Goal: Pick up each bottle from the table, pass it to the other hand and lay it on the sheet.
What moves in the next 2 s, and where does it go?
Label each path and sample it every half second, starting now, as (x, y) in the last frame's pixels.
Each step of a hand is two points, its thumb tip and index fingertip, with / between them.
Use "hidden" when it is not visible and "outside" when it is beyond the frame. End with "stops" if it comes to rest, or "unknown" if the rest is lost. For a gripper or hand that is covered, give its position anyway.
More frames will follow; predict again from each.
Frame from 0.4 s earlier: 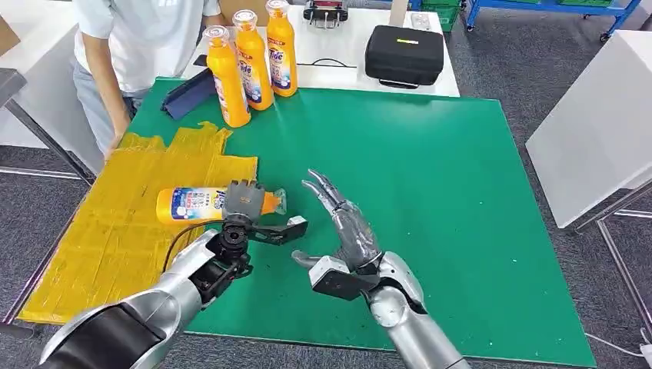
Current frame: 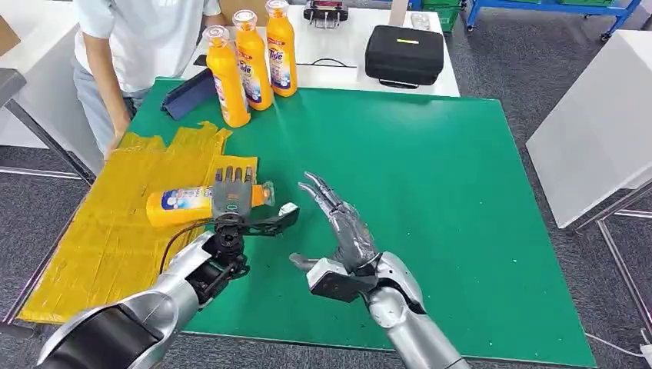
orange detergent bottle: (207, 203) (206, 211) (207, 204) (207, 206) (176, 193)
left robot hand: (259, 211)/(250, 167) (300, 178)/(269, 123) (317, 177)/(283, 124) stops
right robot hand: (290, 257)/(298, 183) (300, 273)/(312, 202) (308, 268)/(327, 197) (308, 265)/(328, 194) (310, 263)/(332, 192)
human hand: (121, 146)/(108, 161) (118, 148)/(106, 163) (119, 143)/(107, 158) (191, 171)/(184, 192) (165, 161)/(141, 195)

